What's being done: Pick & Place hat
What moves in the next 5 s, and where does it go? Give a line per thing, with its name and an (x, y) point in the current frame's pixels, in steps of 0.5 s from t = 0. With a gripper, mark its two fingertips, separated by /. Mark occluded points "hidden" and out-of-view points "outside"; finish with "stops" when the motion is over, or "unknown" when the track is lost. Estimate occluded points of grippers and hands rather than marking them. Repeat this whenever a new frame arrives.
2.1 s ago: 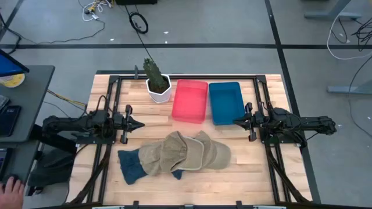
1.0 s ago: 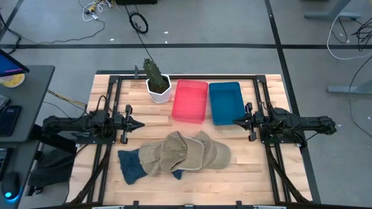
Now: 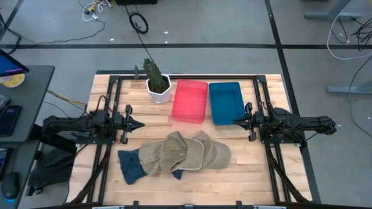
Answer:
robot's left gripper: (145, 125)/(145, 125) (145, 125)/(145, 126) (145, 125)/(145, 125) (145, 125)/(145, 125) (145, 118)/(145, 119) (144, 117)/(144, 117) (112, 95)/(112, 95) (120, 86)/(120, 87) (134, 75)/(134, 75) (141, 77)/(141, 77) (149, 91)/(149, 91)
robot's right gripper: (233, 122)/(232, 121) (233, 122)/(232, 121) (233, 122)/(232, 121) (233, 116)/(233, 115) (237, 105)/(237, 104) (238, 100)/(238, 99) (232, 99)/(232, 99) (235, 90)/(235, 90) (239, 84)/(239, 84) (220, 93)/(220, 93) (211, 95)/(211, 94)

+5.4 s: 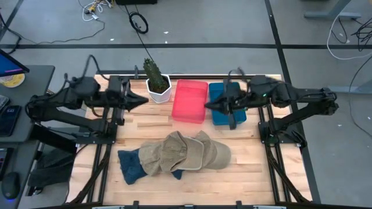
tan baseball cap: (181, 153) (181, 153) (181, 153) (181, 153) (181, 153) (182, 152) (189, 138) (200, 118) (200, 126) (194, 125) (188, 121)
robot's left gripper: (149, 101)/(149, 101) (154, 103)/(154, 103) (154, 103)/(154, 104) (154, 103)/(154, 104) (154, 104)/(154, 104) (154, 104)/(154, 104) (154, 104)/(154, 104) (155, 103)/(155, 103) (167, 108)/(167, 112) (166, 97)/(167, 109) (160, 98)/(161, 109)
robot's right gripper: (204, 108)/(204, 107) (197, 129)/(197, 123) (196, 141)/(196, 133) (194, 143)/(194, 136) (196, 143)/(196, 140) (196, 142)/(196, 142) (209, 127)/(209, 127) (225, 114)/(225, 113) (225, 122)/(224, 122) (220, 119)/(219, 119) (211, 117)/(210, 117)

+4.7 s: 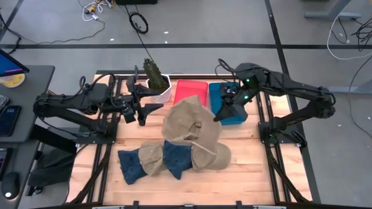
tan baseball cap: (192, 124) (185, 119) (182, 119) (180, 118) (180, 120) (177, 119) (167, 113) (160, 104) (157, 91) (153, 77) (151, 69)
robot's left gripper: (161, 94)/(163, 105) (160, 103)/(161, 114) (161, 109)/(161, 119) (162, 111)/(162, 121) (162, 116)/(162, 118) (162, 116)/(162, 117) (158, 105)/(159, 106) (157, 100)/(157, 100) (148, 76)/(148, 76) (139, 62)/(139, 62) (138, 56)/(138, 56)
robot's right gripper: (214, 120)/(214, 120) (208, 116)/(208, 116) (202, 116)/(202, 116) (202, 116)/(202, 115) (203, 116)/(203, 116) (208, 119)/(206, 118) (213, 118)/(208, 118) (208, 116)/(203, 113) (197, 115)/(194, 108) (184, 108)/(184, 98) (165, 106)/(166, 94)

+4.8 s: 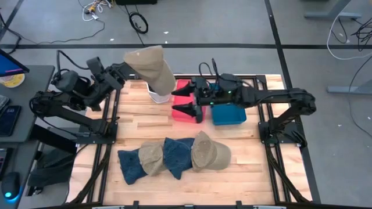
tan baseball cap: (151, 69) (151, 68) (151, 68) (151, 67) (151, 68) (153, 71) (155, 85) (156, 97) (158, 100) (167, 97) (181, 92)
robot's left gripper: (136, 57)/(136, 57) (136, 54)/(136, 54) (136, 54)/(136, 54) (136, 54)/(136, 54) (136, 54)/(137, 55) (137, 62)/(138, 67) (128, 80)/(128, 81) (125, 109)/(123, 111) (133, 115)/(131, 118) (135, 110)/(129, 119) (141, 102)/(136, 116)
robot's right gripper: (172, 107)/(172, 93) (161, 103)/(164, 92) (162, 97)/(166, 87) (163, 91)/(166, 84) (163, 93)/(163, 92) (167, 93)/(167, 92) (178, 102)/(178, 102) (185, 112)/(184, 112) (184, 112)/(184, 112) (185, 113)/(185, 113) (202, 108)/(202, 108)

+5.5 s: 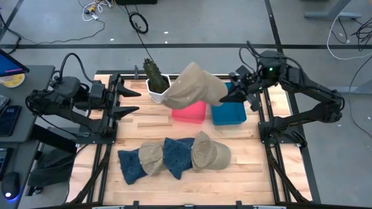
tan baseball cap: (195, 87) (206, 82) (216, 80) (225, 84) (234, 89) (234, 91) (232, 92) (230, 93) (226, 96) stops
robot's left gripper: (141, 95)/(139, 108) (145, 92)/(144, 103) (158, 97)/(159, 107) (172, 95)/(173, 105) stops
robot's right gripper: (220, 100)/(220, 100) (229, 94)/(229, 94) (233, 97)/(233, 97) (239, 90)/(239, 90) (241, 97)/(241, 98) (237, 96)/(237, 96) (236, 98)/(236, 98) (235, 100)/(235, 100) (229, 104)/(229, 104) stops

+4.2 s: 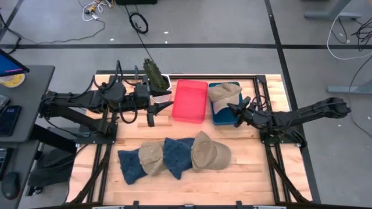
robot's right gripper: (227, 104)/(227, 104) (231, 101)/(231, 101) (231, 103)/(231, 103) (231, 101)/(228, 107) (229, 100)/(224, 111) (228, 102)/(226, 110) (225, 108)/(225, 109) (224, 108)/(224, 112) (222, 111)/(221, 118) (218, 108)/(220, 110) (225, 109)/(227, 109)

